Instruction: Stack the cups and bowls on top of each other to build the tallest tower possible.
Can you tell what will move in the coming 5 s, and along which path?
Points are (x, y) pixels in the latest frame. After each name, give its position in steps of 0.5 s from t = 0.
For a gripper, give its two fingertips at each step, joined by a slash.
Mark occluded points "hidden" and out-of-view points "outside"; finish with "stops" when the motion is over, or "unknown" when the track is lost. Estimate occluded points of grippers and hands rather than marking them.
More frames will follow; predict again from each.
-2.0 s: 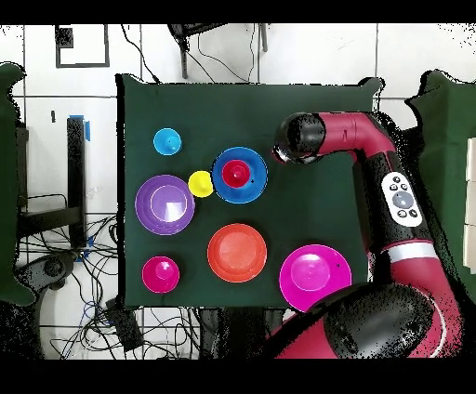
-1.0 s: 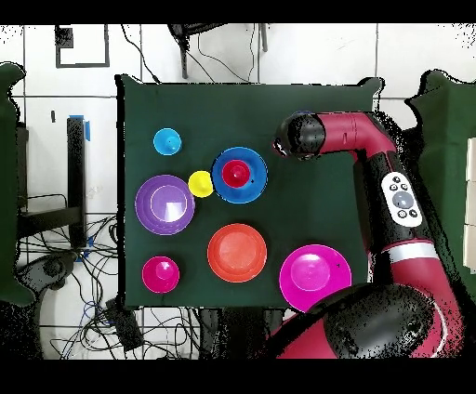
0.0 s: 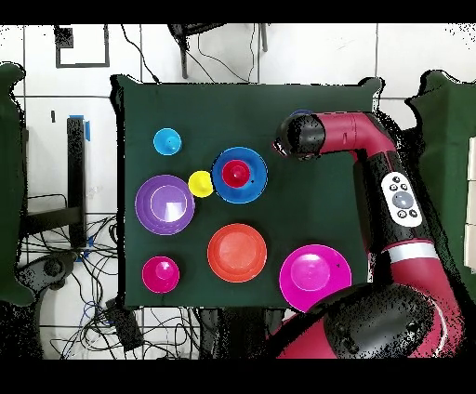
small dark blue bowl: (302, 129) (302, 128) (302, 128) (302, 128) (303, 127) (308, 124) (315, 117) (313, 115) (293, 131) (271, 153) (248, 165)
gripper: (289, 139)/(289, 138) (289, 138)/(289, 138) (289, 139)/(289, 138) (289, 139)/(290, 138) (290, 138)/(290, 138) (295, 136)/(295, 136) (301, 131)/(301, 131) (305, 126)/(305, 126) (283, 139)/(283, 139) (268, 164)/(268, 164) (243, 179)/(243, 179)

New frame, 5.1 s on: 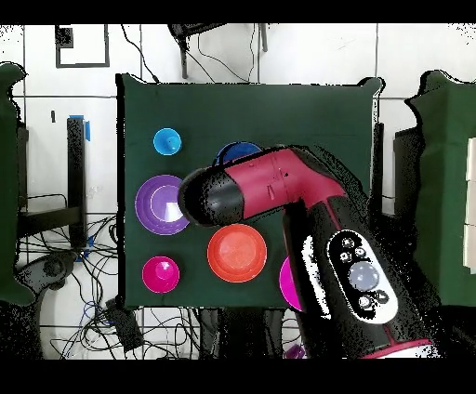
small dark blue bowl: (241, 167) (237, 173) (240, 175) (238, 169) (230, 160) (228, 161) (237, 162) (244, 161) (248, 163) (248, 168) (237, 167)
gripper: (230, 182)/(230, 182) (224, 187)/(224, 187) (231, 191)/(231, 191) (224, 182)/(224, 182) (214, 175)/(214, 175) (214, 178)/(214, 178) (221, 179)/(221, 179) (229, 177)/(229, 177) (236, 180)/(236, 180) (236, 183)/(236, 183) (223, 183)/(223, 183)

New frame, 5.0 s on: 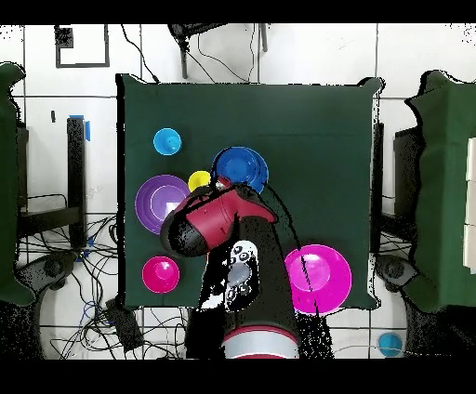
small dark blue bowl: (237, 167) (234, 167) (243, 167) (249, 169) (249, 169) (250, 169) (253, 168) (253, 167) (251, 167) (248, 166) (247, 166)
gripper: (223, 183)/(223, 183) (221, 182)/(221, 182) (233, 184)/(233, 184) (236, 184)/(236, 184) (236, 184)/(236, 184) (236, 184)/(236, 184) (238, 183)/(238, 183) (238, 182)/(238, 182) (236, 182)/(236, 182) (233, 181)/(233, 181) (232, 180)/(232, 180)

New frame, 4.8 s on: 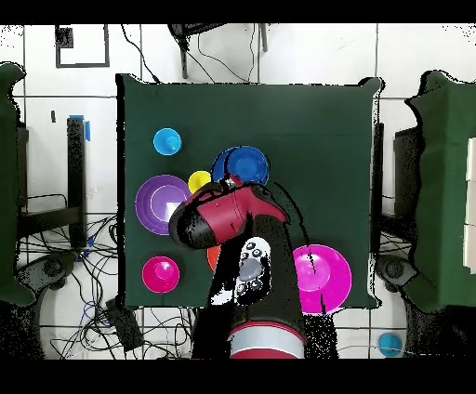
gripper: (233, 180)/(233, 180) (232, 180)/(232, 180) (231, 180)/(231, 180) (229, 179)/(229, 179) (228, 180)/(228, 180) (225, 181)/(225, 181) (225, 181)/(225, 181) (224, 183)/(227, 180) (220, 186)/(231, 176) (221, 187)/(232, 178) (224, 191)/(236, 182)

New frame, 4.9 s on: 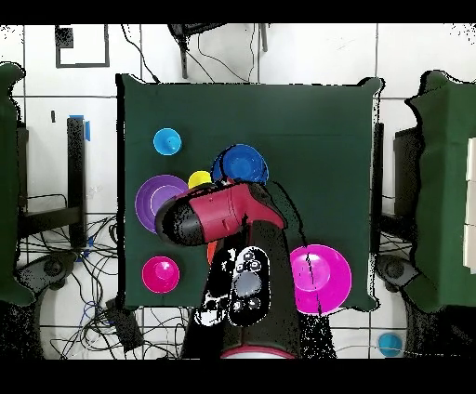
gripper: (224, 191)/(236, 182) (225, 187)/(237, 177) (237, 178)/(251, 169) (267, 173)/(282, 166) (290, 156)/(307, 151) (294, 145)/(310, 138) (292, 144)/(307, 136) (293, 146)/(309, 138) (304, 149)/(319, 141) (318, 152)/(332, 141) (323, 155)/(334, 142)

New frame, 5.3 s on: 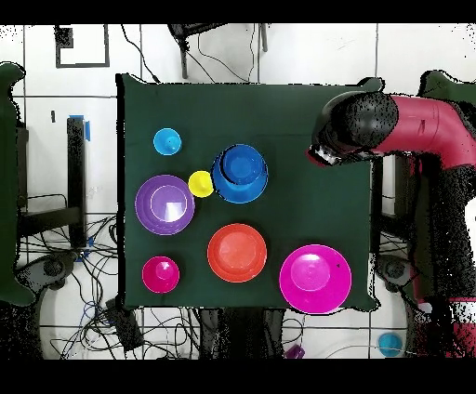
gripper: (319, 156)/(329, 142) (321, 153)/(331, 139) (321, 148)/(332, 133) (297, 152)/(307, 137) (264, 155)/(272, 139) (234, 151)/(242, 134) (208, 148)/(217, 132) (202, 145)/(211, 130) (199, 139)/(209, 123) (197, 128)/(207, 113) (196, 116)/(207, 102)

